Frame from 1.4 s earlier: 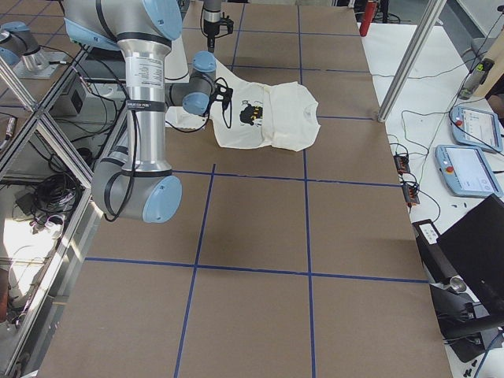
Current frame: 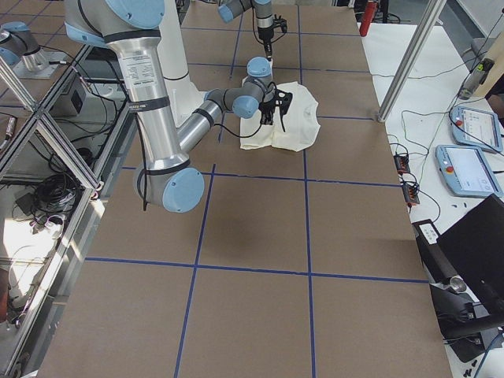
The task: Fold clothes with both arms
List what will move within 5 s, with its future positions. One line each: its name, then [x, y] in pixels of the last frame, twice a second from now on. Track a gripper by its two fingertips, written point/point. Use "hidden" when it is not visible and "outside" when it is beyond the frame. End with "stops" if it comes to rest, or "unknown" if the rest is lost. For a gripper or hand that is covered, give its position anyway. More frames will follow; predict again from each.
cream printed T-shirt: [276, 115] [281, 114] [284, 113] stops
robot's left gripper: [268, 62]/[268, 62] [280, 67]/[280, 67] [293, 71]/[294, 71] [300, 74]/[300, 74] [302, 75]/[303, 76] [305, 74]/[305, 74] [305, 75]/[306, 75] [305, 75]/[306, 76] [304, 70]/[307, 77] [302, 65]/[307, 73] [302, 63]/[307, 72]
robot's right gripper: [269, 124]/[268, 124] [292, 127]/[292, 128] [304, 132]/[304, 133] [307, 133]/[307, 134] [307, 136]/[307, 136] [309, 137]/[309, 137] [309, 137]/[309, 137] [309, 136]/[308, 137] [308, 125]/[302, 139] [275, 127]/[269, 141] [259, 133]/[253, 147]

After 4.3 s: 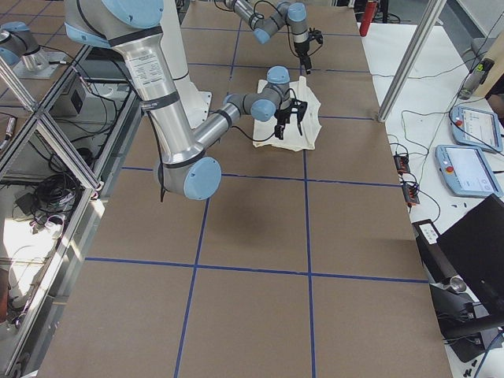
cream printed T-shirt: [287, 114] [287, 114] [287, 114] [287, 114] [277, 118] [250, 127] [243, 130] stops
robot's left gripper: [303, 66]/[308, 75] [302, 63]/[307, 72] [302, 63]/[307, 72] [302, 63]/[307, 71] [302, 63]/[307, 71] [301, 63]/[307, 71] [297, 64]/[303, 72] [272, 78]/[279, 84] [256, 86]/[263, 91] [248, 89]/[255, 95] [246, 91]/[251, 96]
robot's right gripper: [290, 124]/[284, 139] [262, 131]/[257, 145] [258, 136]/[253, 149] [255, 142]/[254, 145] [243, 141]/[243, 141] [203, 136]/[203, 137] [192, 129]/[189, 137] [219, 107]/[212, 124] [233, 98]/[226, 115] stops

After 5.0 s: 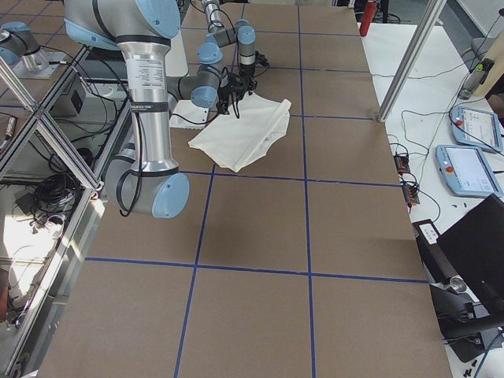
cream printed T-shirt: [243, 130] [243, 128] [254, 121] [267, 115] [275, 114] [280, 113] stops
robot's left gripper: [246, 91]/[251, 96] [249, 94]/[249, 94] [268, 85]/[268, 86] [295, 84]/[295, 84] [315, 92]/[315, 92] [322, 95]/[322, 95] [320, 89]/[327, 94] [309, 72]/[315, 79] [296, 57]/[301, 65] [289, 56]/[293, 63] [288, 56]/[291, 63]
robot's right gripper: [235, 97]/[228, 114] [235, 97]/[228, 114] [235, 98]/[228, 115] [236, 100]/[229, 117] [237, 103]/[230, 120] [237, 105]/[230, 121] [241, 104]/[234, 121] [249, 109]/[245, 125] [253, 112]/[252, 125] [249, 117]/[250, 128] [241, 122]/[243, 132]

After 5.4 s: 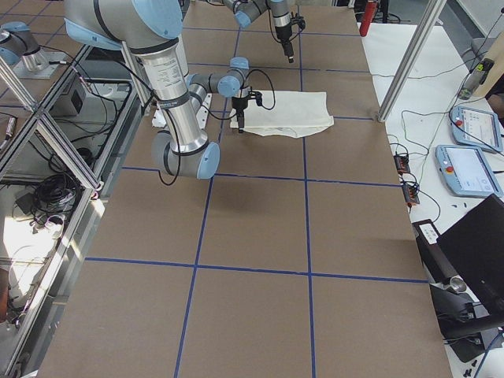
robot's left gripper: [287, 56]/[291, 63] [286, 57]/[290, 64] [285, 58]/[289, 65] [281, 61]/[286, 68] [281, 62]/[285, 69] [273, 67]/[279, 72] [246, 84]/[254, 88] [236, 88]/[245, 94] [235, 91]/[242, 95] [234, 93]/[239, 96] [236, 94]/[236, 95]
robot's right gripper: [239, 123]/[241, 133] [239, 125]/[241, 135] [241, 129]/[242, 138] [244, 135]/[246, 144] [257, 123]/[259, 133] [261, 108]/[263, 120] [259, 102]/[260, 115] stops

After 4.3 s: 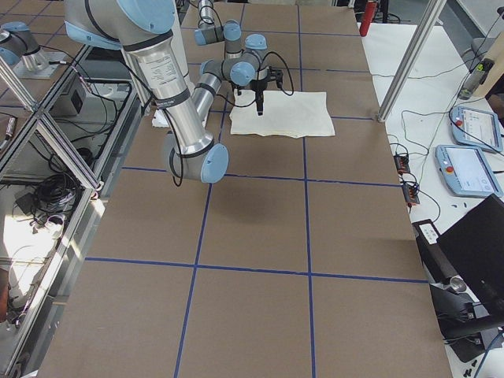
robot's left gripper: [234, 92]/[240, 96] [235, 94]/[237, 95] [235, 93]/[236, 93] [233, 91]/[234, 91] stops
robot's right gripper: [260, 102]/[260, 115] [260, 102]/[260, 115] [258, 102]/[257, 115] [246, 104]/[240, 117] [239, 114]/[231, 125] [237, 118]/[228, 129] [236, 120]/[228, 131] [237, 120]/[229, 130] [236, 123]/[232, 127] [236, 124]/[236, 124] [236, 117]/[235, 117]

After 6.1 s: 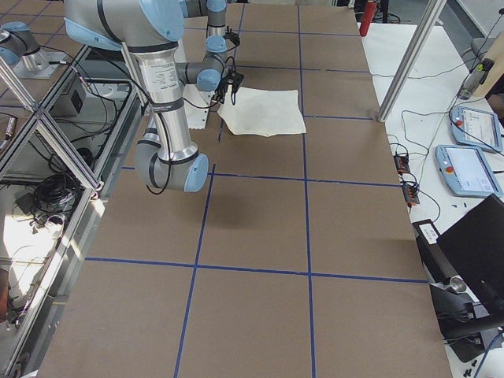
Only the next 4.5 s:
cream printed T-shirt: [258, 110] [264, 111] [271, 111] [277, 112] [281, 114] stops
robot's left gripper: [217, 77]/[217, 77] [239, 71]/[239, 71] [266, 74]/[266, 74] [288, 84]/[288, 84] [304, 87]/[306, 88] [308, 80]/[315, 86] [298, 80]/[302, 85] [286, 88]/[289, 91] [283, 93]/[286, 95] [277, 94]/[279, 96]
robot's right gripper: [220, 103]/[220, 103] [246, 102]/[245, 102] [268, 106]/[268, 106] [286, 114]/[286, 114] [300, 120]/[297, 124] [311, 108]/[304, 122] [317, 107]/[311, 121] [320, 110]/[315, 124] stops

